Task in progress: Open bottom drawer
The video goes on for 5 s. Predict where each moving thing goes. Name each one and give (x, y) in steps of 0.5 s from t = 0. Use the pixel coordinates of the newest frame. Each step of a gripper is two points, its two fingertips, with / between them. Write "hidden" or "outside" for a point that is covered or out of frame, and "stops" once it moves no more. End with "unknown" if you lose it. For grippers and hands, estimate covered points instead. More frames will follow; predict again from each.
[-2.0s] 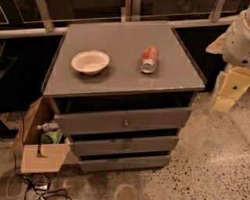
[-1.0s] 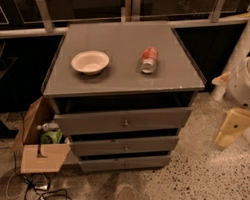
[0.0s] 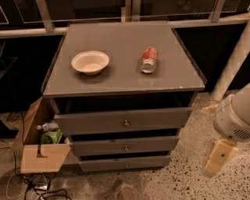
robot gripper with yellow fingers: (207, 175)/(202, 111) (196, 185)/(192, 122) (189, 187)/(186, 125) (192, 193)/(190, 133) (190, 195)/(190, 140) (186, 197)/(187, 145) (178, 198)/(180, 151) (173, 198)/(176, 153) (167, 198)/(171, 157) (162, 198)/(166, 163) (159, 198)/(162, 165)

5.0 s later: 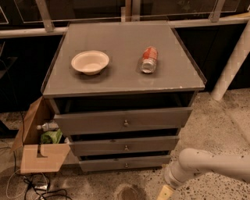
robot gripper with yellow fingers: (159, 198)/(162, 165) (150, 198)/(155, 164) (146, 197)/(152, 164) (145, 197)/(152, 165) (144, 196)/(152, 166) (141, 188)/(149, 160) (139, 184)/(146, 158) (138, 181)/(145, 158) (137, 179)/(145, 158) stops

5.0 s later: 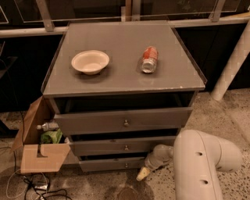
grey wooden drawer: (125, 162) (125, 165) (125, 168) (125, 168) (125, 168) (125, 168) (125, 168) (125, 169) (125, 169) (125, 171) (126, 173)
robot gripper with yellow fingers: (138, 180)/(145, 160) (141, 186)/(147, 164) (144, 193)/(150, 169) (146, 196)/(154, 169) (145, 193)/(153, 168) (144, 191)/(152, 165) (143, 189)/(149, 165) (142, 192)/(148, 168) (142, 194)/(148, 170) (146, 197)/(152, 175) (155, 198)/(161, 180)

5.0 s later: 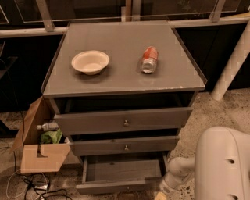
robot gripper with yellow fingers: (155, 198)/(161, 180) (158, 198)/(164, 180) (154, 198)/(161, 177) (149, 198)/(156, 174) (145, 197)/(152, 170) (145, 198)/(151, 173) (147, 198)/(153, 178) (149, 198)/(155, 180) (154, 198)/(159, 182) (155, 198)/(161, 184) (161, 198)/(166, 187)

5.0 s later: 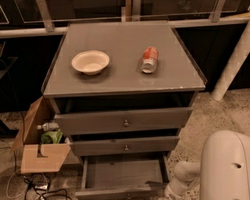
robot gripper with yellow fingers: (161, 198)/(166, 187) (158, 198)/(163, 182) (155, 198)/(161, 179) (152, 198)/(158, 179) (151, 198)/(157, 182) (152, 198)/(158, 184) (152, 198)/(158, 185) (152, 198)/(157, 182) (151, 198)/(157, 179) (149, 198)/(155, 178) (149, 198)/(154, 179)

